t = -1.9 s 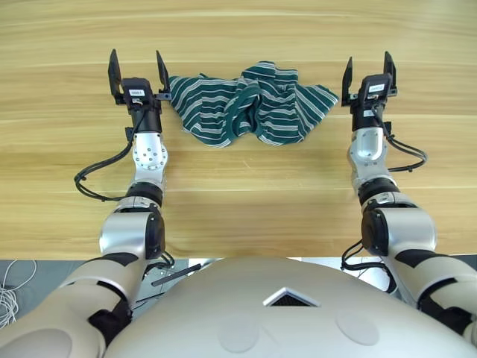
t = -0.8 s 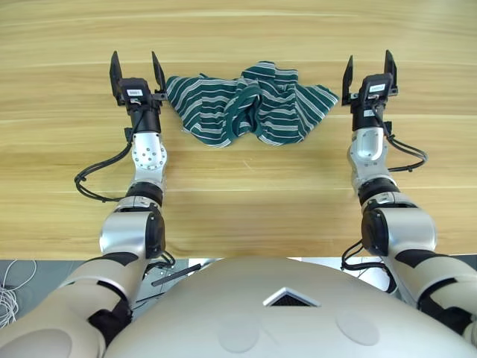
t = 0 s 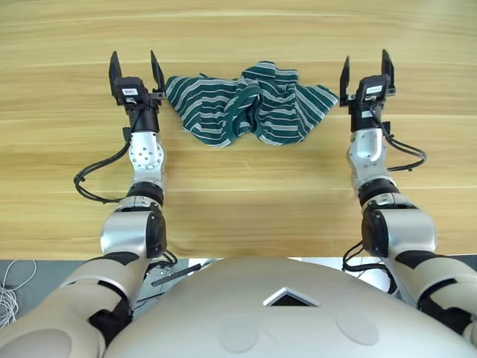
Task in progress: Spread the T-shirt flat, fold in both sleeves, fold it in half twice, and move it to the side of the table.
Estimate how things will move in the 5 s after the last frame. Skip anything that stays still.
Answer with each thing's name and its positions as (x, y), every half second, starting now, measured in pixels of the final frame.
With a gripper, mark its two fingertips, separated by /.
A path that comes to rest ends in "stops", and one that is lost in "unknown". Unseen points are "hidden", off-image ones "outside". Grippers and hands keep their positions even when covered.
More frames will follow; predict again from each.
green striped T-shirt: (250, 104) (250, 104) (250, 104) (250, 104) (250, 104) (250, 104) (250, 104) (250, 101) (248, 100) (247, 96) (258, 90)
left gripper: (115, 51)/(151, 50) (191, 105)/(211, 135) (196, 112)/(206, 141) (191, 119)/(196, 145) (193, 114)/(195, 139) (194, 106)/(196, 132) (197, 111)/(198, 126) (200, 114)/(200, 120) (200, 114)/(200, 120) (197, 111)/(197, 117) (180, 95)/(184, 101)
right gripper: (348, 55)/(384, 49) (320, 116)/(344, 89) (316, 135)/(333, 111) (315, 140)/(330, 116) (319, 138)/(334, 114) (319, 139)/(333, 114) (309, 138)/(320, 112) (300, 133)/(308, 107) (295, 128)/(301, 111) (295, 115)/(297, 109) (335, 98)/(340, 91)

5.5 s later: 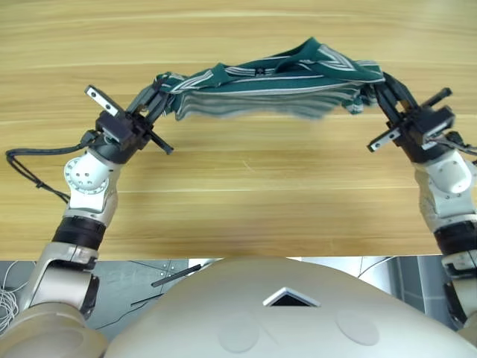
green striped T-shirt: (269, 84) (265, 88) (260, 93) (258, 102) (255, 112) stops
left gripper: (162, 79)/(170, 85) (187, 85)/(191, 90) (204, 93)/(208, 98) (193, 105)/(205, 117) (182, 118)/(202, 135) (163, 101)/(193, 124) (143, 76)/(183, 107) (167, 92)/(190, 125) (157, 78)/(183, 111) (166, 95)/(179, 108) (170, 103)/(175, 104)
right gripper: (376, 81)/(383, 73) (332, 106)/(337, 100) (298, 127)/(302, 120) (303, 134)/(315, 119) (308, 140)/(328, 117) (311, 142)/(331, 116) (314, 142)/(332, 116) (313, 140)/(331, 113) (316, 137)/(334, 110) (309, 146)/(326, 121) (309, 146)/(326, 121)

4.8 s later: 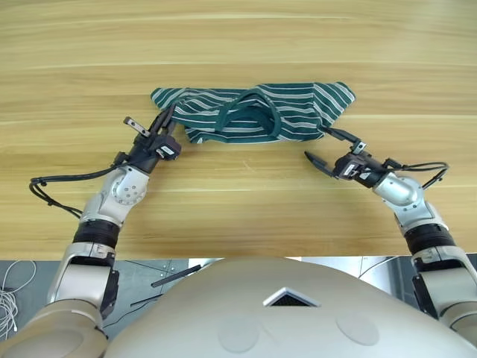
green striped T-shirt: (254, 112) (253, 111) (252, 111) (251, 110) (250, 110) (250, 110) (255, 82) (262, 34) (262, 67) (270, 105) (272, 108)
left gripper: (172, 104)/(177, 106) (167, 100)/(172, 102) (169, 98)/(173, 99) (172, 96)/(176, 97) (167, 93)/(172, 95) (161, 89)/(166, 91) outside outside (197, 106)/(202, 110) (180, 144)/(192, 157) (155, 104)/(182, 126)
right gripper: (305, 151)/(321, 128) (315, 138)/(332, 112) (320, 125)/(339, 96) (323, 112)/(343, 80) (326, 108)/(340, 85) (328, 106)/(335, 96) outside outside (330, 95)/(336, 89) (348, 166)/(353, 160) (356, 134)/(369, 123)

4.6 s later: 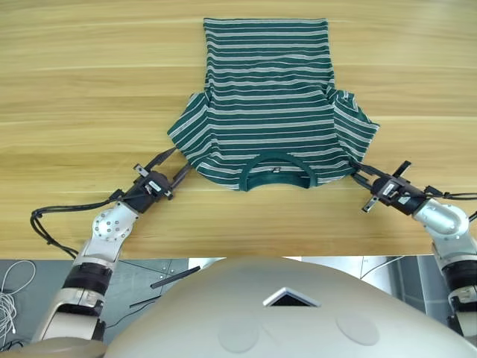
green striped T-shirt: (272, 109) (272, 108) (272, 111) (272, 122) (271, 126) stops
left gripper: (177, 147)/(192, 163) (149, 93)/(179, 117) (144, 85)/(174, 112) (148, 105)/(176, 131) (37, 79)/(92, 83) (121, 129)/(146, 152) (156, 133)/(170, 162) (154, 141)/(166, 170) (159, 135)/(172, 164) (168, 131)/(177, 156) (171, 134)/(176, 151)
right gripper: (350, 172)/(351, 162) (357, 124)/(373, 113) (354, 123)/(373, 107) (351, 141)/(367, 121) (380, 89)/(409, 71) (385, 78)/(416, 61) (390, 89)/(421, 75) (393, 95)/(423, 82) (390, 97)/(420, 83) (389, 100)/(418, 86) (389, 101)/(419, 87)

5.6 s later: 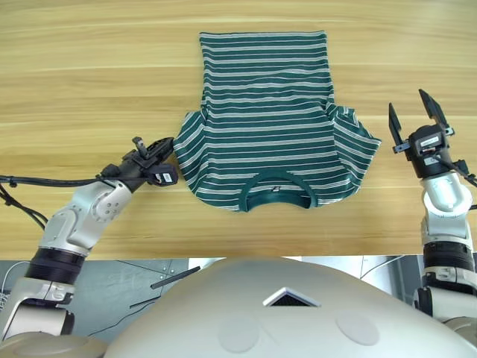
left gripper: (173, 138)/(174, 144) (170, 138)/(172, 149) (168, 138)/(170, 152) (170, 139)/(171, 149) (171, 140)/(172, 145) (195, 145)/(196, 148) (198, 120)/(200, 125) (236, 139)/(238, 143) (234, 136)/(239, 151) (225, 134)/(233, 154) (213, 125)/(226, 147)
right gripper: (390, 102)/(420, 89) (391, 104)/(420, 91) (391, 105)/(421, 93) (392, 106)/(421, 93) (392, 106)/(422, 93) (393, 104)/(422, 91) (388, 107)/(416, 95) (384, 107)/(411, 95) (383, 107)/(410, 95) (380, 137)/(401, 123) (368, 175)/(378, 158)

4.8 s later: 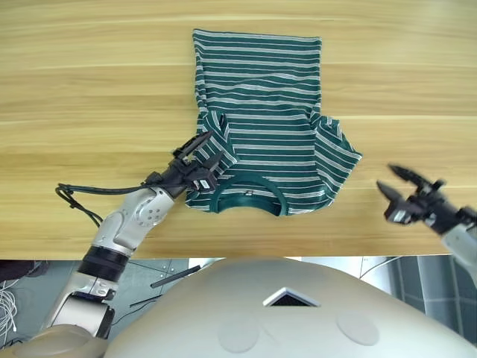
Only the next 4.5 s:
left gripper: (212, 131)/(223, 152) (215, 116)/(230, 139) (214, 109)/(230, 131) (215, 109)/(230, 132) (217, 111)/(231, 134) (222, 114)/(233, 136) stops
right gripper: (376, 182)/(388, 165) (355, 164)/(363, 148) (350, 160)/(353, 139) (351, 148)/(353, 142) (364, 143)/(366, 136) (365, 164)/(372, 151) (352, 160)/(356, 147) (350, 151)/(351, 141) (353, 141)/(353, 136) (336, 147)/(337, 143)

